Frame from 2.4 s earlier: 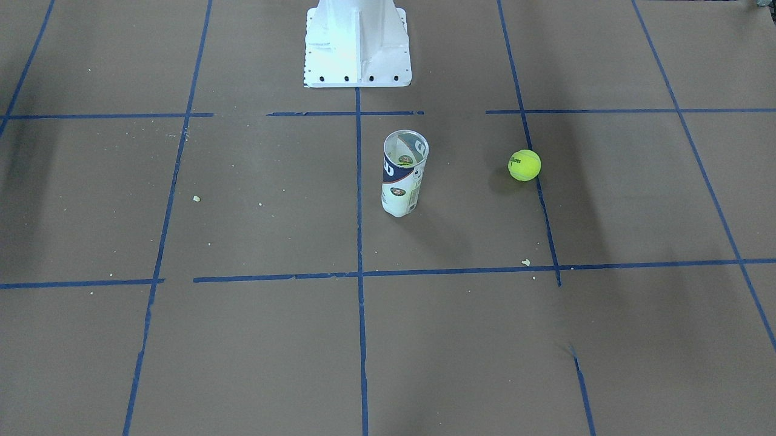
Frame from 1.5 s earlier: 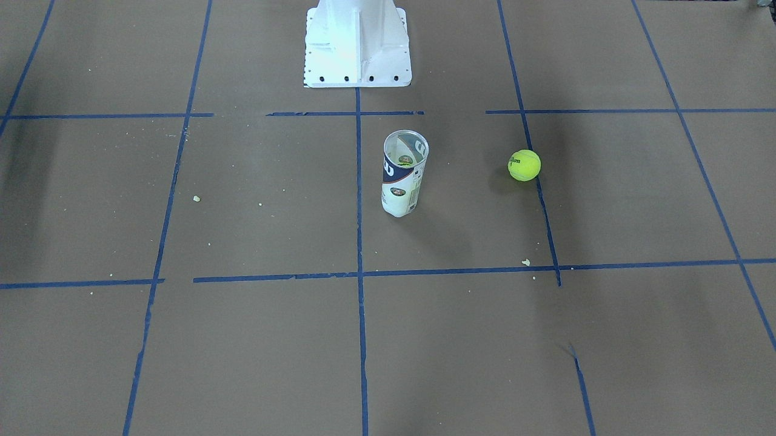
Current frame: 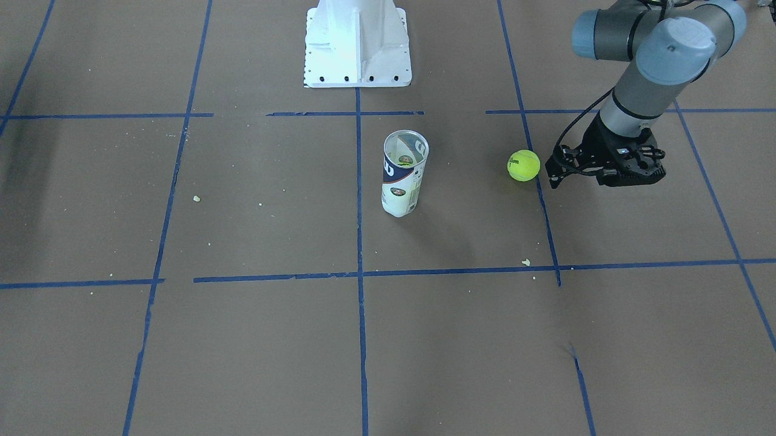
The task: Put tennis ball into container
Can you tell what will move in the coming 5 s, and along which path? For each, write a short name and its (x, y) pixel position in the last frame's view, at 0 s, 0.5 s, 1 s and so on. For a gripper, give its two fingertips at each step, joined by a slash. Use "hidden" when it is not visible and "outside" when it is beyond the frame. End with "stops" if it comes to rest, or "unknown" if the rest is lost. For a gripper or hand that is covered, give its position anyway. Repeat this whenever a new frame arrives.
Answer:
yellow tennis ball: (524, 165) (524, 165) (524, 165) (524, 165) (524, 165) (524, 164) (525, 160) (535, 130) (529, 108) (490, 124) (451, 140)
robot's left gripper: (599, 182)/(555, 185) (566, 179)/(527, 180) (552, 173)/(514, 174) (550, 168)/(513, 169) (547, 164)/(510, 165) (544, 163)/(509, 164) (537, 161)/(513, 161) (561, 126)/(532, 127) (543, 87)/(508, 89) (488, 113)/(453, 114) (459, 140)/(425, 140)

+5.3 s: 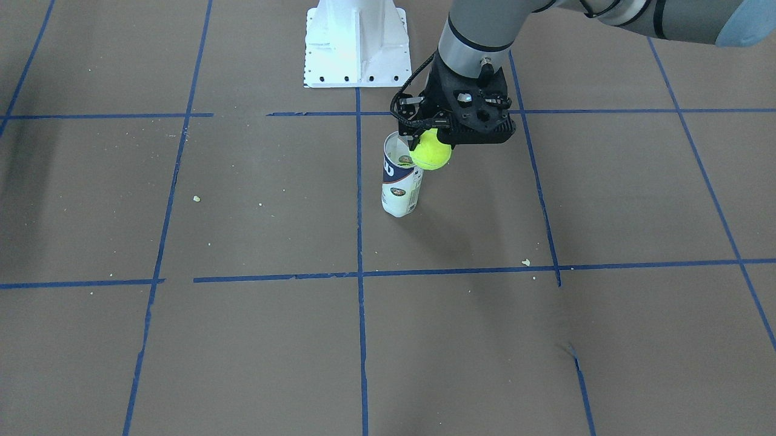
yellow tennis ball: (430, 149) (414, 141) (408, 143) (406, 150) (405, 157) stops
robot's left gripper: (448, 147)/(414, 148) (431, 142)/(398, 142) (424, 134)/(392, 134) (435, 127)/(384, 126) (447, 113)/(395, 109) (526, 142)/(475, 138) (635, 167)/(587, 158) (696, 172)/(651, 160) outside/(773, 154) outside outside

